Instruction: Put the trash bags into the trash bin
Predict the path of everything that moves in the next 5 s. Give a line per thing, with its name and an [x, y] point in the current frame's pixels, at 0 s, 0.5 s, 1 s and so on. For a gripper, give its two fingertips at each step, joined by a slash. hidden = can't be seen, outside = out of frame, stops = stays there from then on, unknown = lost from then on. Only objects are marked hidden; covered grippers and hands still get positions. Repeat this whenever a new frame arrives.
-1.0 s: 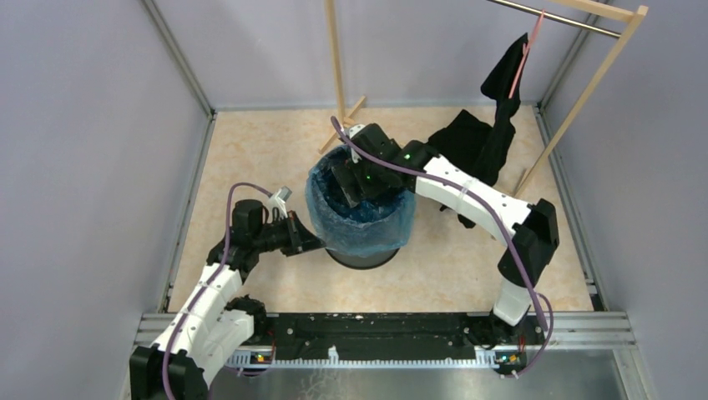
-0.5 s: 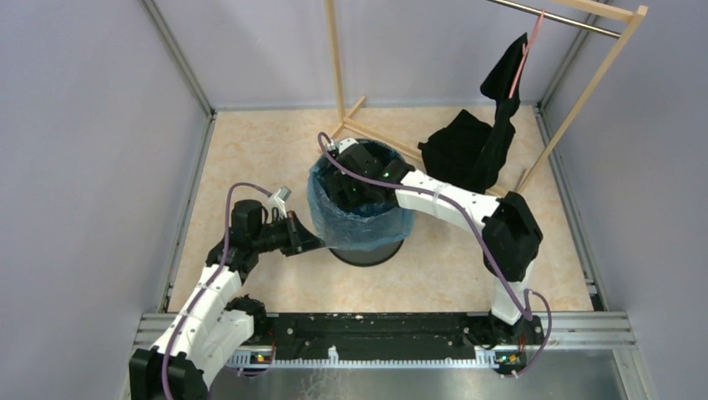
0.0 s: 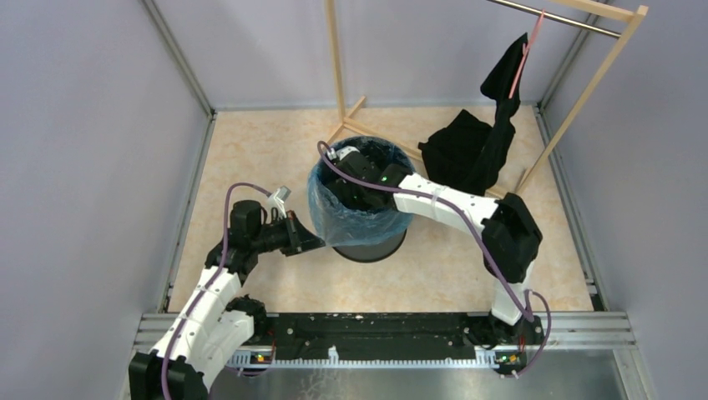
robot's left gripper: [324, 242]/[324, 242] [326, 239]/[326, 239] [326, 238]/[326, 238] [321, 235]/[324, 235] [301, 228]/[315, 224] [286, 192]/[307, 185] [307, 196]/[316, 191] [315, 213]/[317, 211] [285, 200]/[305, 195] [284, 183]/[307, 179] [288, 175]/[309, 175]
robot's right gripper: [341, 215]/[368, 201] [354, 223]/[372, 212] [349, 228]/[361, 221] [345, 225]/[364, 215] [349, 211]/[365, 203] [353, 225]/[362, 222] [338, 226]/[351, 222] [334, 225]/[350, 219] [337, 212]/[358, 203] [357, 175]/[387, 165] [389, 179]/[409, 175]

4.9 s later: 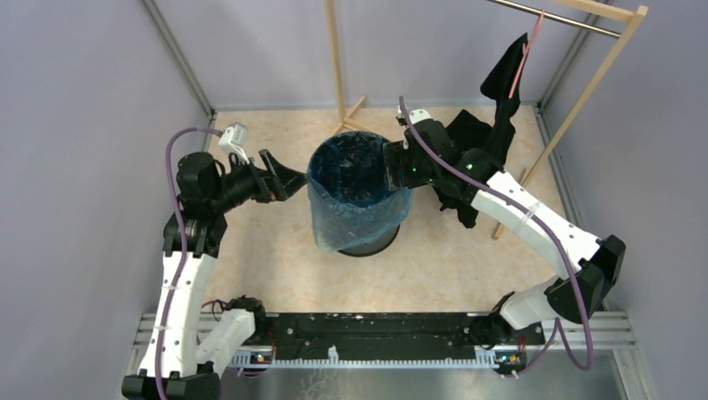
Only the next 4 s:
blue trash bag: [358, 191] [356, 191] [336, 207] [316, 221] [294, 229] stops
black round trash bin: [358, 193] [357, 193] [336, 208] [315, 223] [294, 229] stops
robot's left gripper: [287, 176]/[309, 175] [291, 177]/[311, 180] [281, 175]/[304, 186] [278, 175]/[302, 186] [273, 172]/[298, 181] [271, 172]/[297, 179] [274, 171]/[299, 177] [269, 144]/[295, 157] [239, 130]/[272, 157]
robot's right gripper: [387, 178]/[409, 172] [385, 183]/[400, 180] [363, 184]/[371, 183] [333, 185]/[337, 184] [319, 190]/[324, 188] [310, 189]/[342, 177] [359, 164]/[397, 151] [429, 166]/[465, 150] [481, 165]/[512, 147]

